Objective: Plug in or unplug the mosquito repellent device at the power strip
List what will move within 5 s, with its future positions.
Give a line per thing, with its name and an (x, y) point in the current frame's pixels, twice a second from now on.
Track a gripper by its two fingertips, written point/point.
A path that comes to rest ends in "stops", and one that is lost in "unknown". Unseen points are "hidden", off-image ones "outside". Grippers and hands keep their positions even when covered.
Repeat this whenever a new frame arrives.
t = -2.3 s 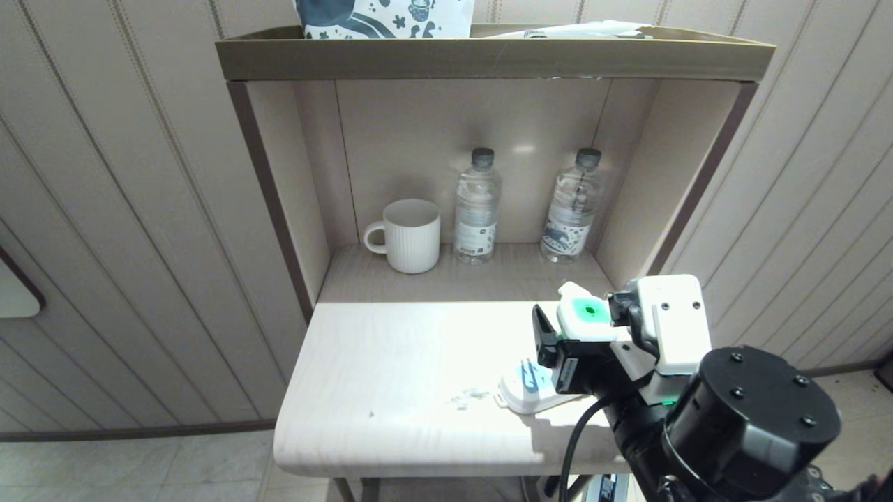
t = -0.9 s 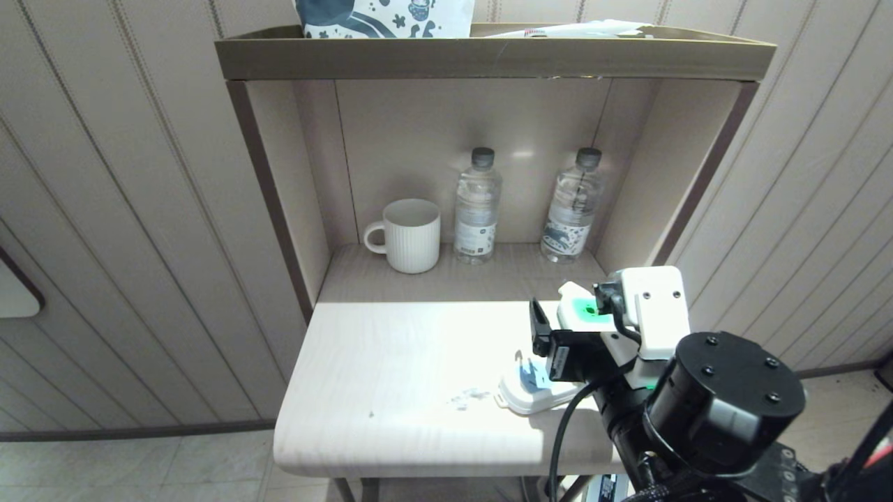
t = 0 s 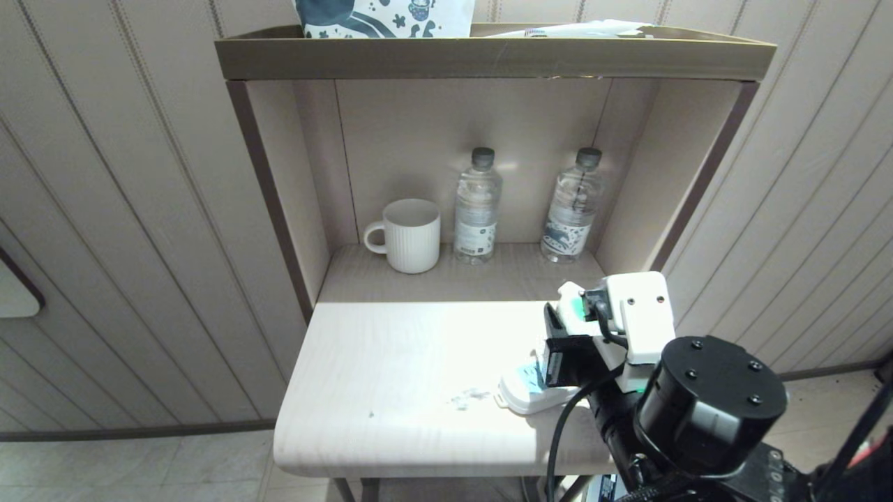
green and white mosquito repellent device: (582, 333) (584, 329) (644, 281) (713, 262) (789, 360) (759, 379) (730, 398) (720, 409) (724, 409) (714, 408) (679, 399)
robot's right gripper: (546, 307)/(596, 304) (549, 303)/(598, 300) (586, 237)/(645, 227) (655, 227)/(718, 201) (734, 382)/(766, 342) (632, 366)/(665, 334) (621, 394)/(645, 356) (664, 432)/(681, 385) (669, 431)/(687, 384) (658, 422)/(679, 381) (637, 413)/(660, 377)

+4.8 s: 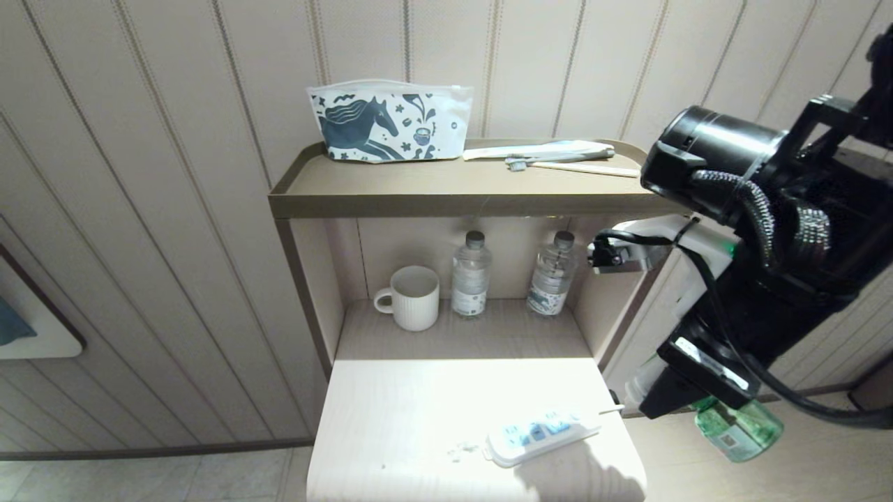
green and white mosquito repellent device: (702, 407) (646, 388) (616, 392) (588, 398) (592, 413) (597, 413) (595, 408) (588, 403) stops
robot's right gripper: (649, 416)/(672, 379) (602, 394)/(627, 363) (568, 391)/(584, 357) (552, 415)/(561, 378) (559, 430)/(567, 393) (566, 435)/(569, 398) (572, 432)/(574, 396) (560, 424)/(563, 389) (559, 426)/(563, 392) (557, 428)/(560, 394) (553, 430)/(557, 396)

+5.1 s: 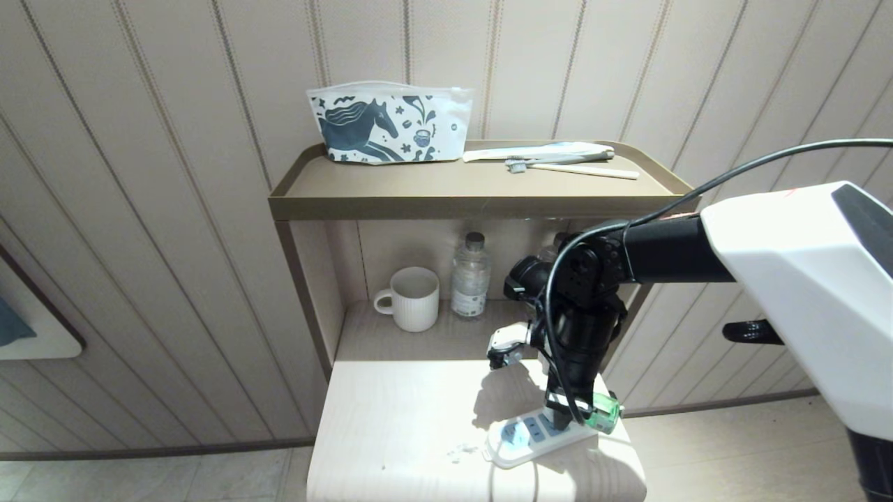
robot's right gripper: (553, 430)/(556, 396) (552, 432)/(556, 398) (551, 431)/(554, 397) (551, 431)/(555, 397) (552, 436)/(556, 401) (551, 440)/(556, 406) (549, 442)/(554, 407) (556, 436)/(564, 404) (558, 434)/(567, 402) (553, 436)/(562, 405) (564, 445)/(573, 413)

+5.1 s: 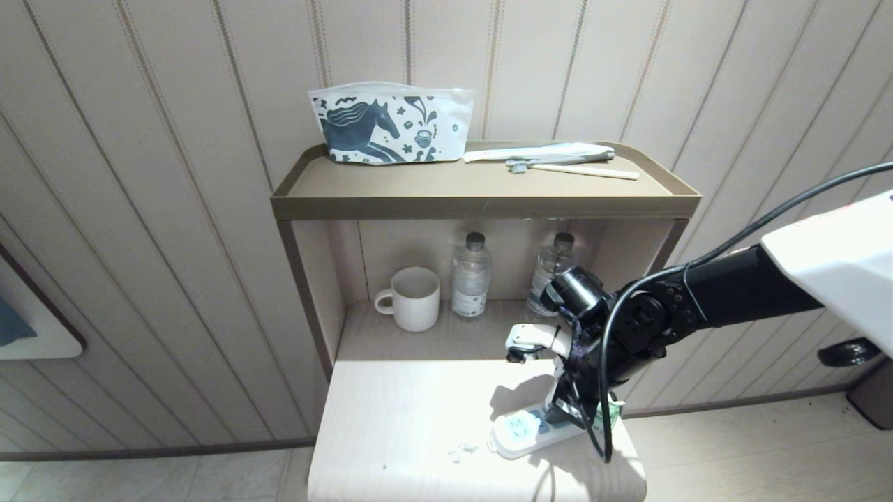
robot's right gripper: (563, 443)/(572, 412) (558, 442)/(574, 398) (557, 429)/(578, 372) (593, 405)/(613, 350) (785, 369)/(786, 366) outside outside outside outside outside outside

